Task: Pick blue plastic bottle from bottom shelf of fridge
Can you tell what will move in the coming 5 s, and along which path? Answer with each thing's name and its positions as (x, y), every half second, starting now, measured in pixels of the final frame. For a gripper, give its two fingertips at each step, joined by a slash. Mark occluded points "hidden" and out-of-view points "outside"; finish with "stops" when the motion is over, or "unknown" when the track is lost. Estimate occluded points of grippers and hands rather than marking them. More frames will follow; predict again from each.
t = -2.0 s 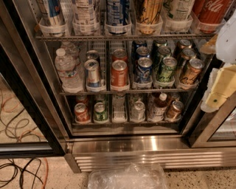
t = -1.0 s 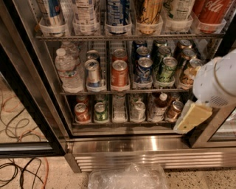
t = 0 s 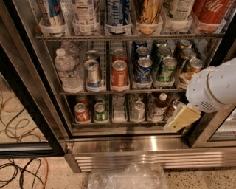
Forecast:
robot gripper: (166, 129)/(181, 76) (148, 139)/(170, 92) (131, 148)/(160, 108) (122, 161)/(154, 128) (120, 160)/(155, 132) (119, 155)/(154, 127) (116, 149)/(153, 124) (119, 150)/(158, 132) (121, 147)/(161, 133) (121, 147)/(161, 134) (125, 145)/(165, 136)

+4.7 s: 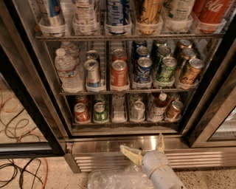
robot gripper: (121, 147)/(161, 134) (126, 144)/(167, 137) (129, 142)/(171, 138) (131, 141)/(173, 138) (132, 141)/(175, 138) (134, 135)/(177, 133) (137, 130)/(179, 128) (139, 127)/(180, 127) (141, 124)/(181, 125) (142, 123)/(181, 124) (139, 124)/(179, 121)

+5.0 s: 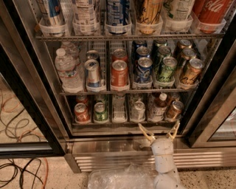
robot gripper: (139, 124)/(179, 121) (138, 123)/(177, 120) (137, 123)/(176, 120) (138, 121)/(173, 118) (142, 118)/(167, 116) (141, 119)/(170, 116) (142, 117)/(169, 116) (144, 114)/(167, 113) (145, 113)/(167, 112) (146, 108)/(169, 107) (148, 104)/(168, 104)

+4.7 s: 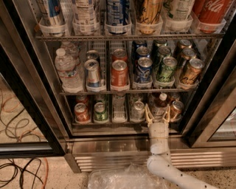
brown tea bottle with white cap: (158, 108) (158, 108) (159, 108) (159, 108) (160, 108) (161, 108) (161, 109) (160, 109) (161, 111) (164, 114) (167, 121)
brown tea bottle with white cap: (154, 98) (154, 98) (154, 98) (154, 98) (154, 98) (154, 98) (154, 98) (154, 98) (154, 99) (155, 99) (157, 105)
robot gripper: (146, 105)/(169, 105) (148, 103)/(168, 103) (149, 103)/(168, 104) (150, 103)/(168, 104) (151, 104)/(169, 105) (152, 103)/(170, 105) (151, 103)/(169, 105) (150, 103)/(169, 104) (151, 105)/(170, 106) (153, 109)/(173, 109) (156, 118)/(177, 116)

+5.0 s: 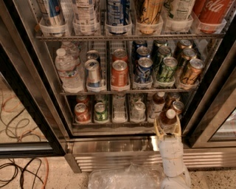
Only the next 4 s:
brown tea bottle with white cap: (167, 121) (166, 121) (160, 126) (151, 135) (145, 141) (143, 142) (144, 137) (150, 118) (156, 102)
robot gripper: (156, 118)/(177, 116) (154, 118)/(175, 114) (147, 125)/(168, 118) (139, 136)/(159, 125) (133, 143)/(152, 130) (130, 146)/(149, 130) (132, 141)/(149, 126) (139, 125)/(153, 105) (145, 113)/(155, 89)

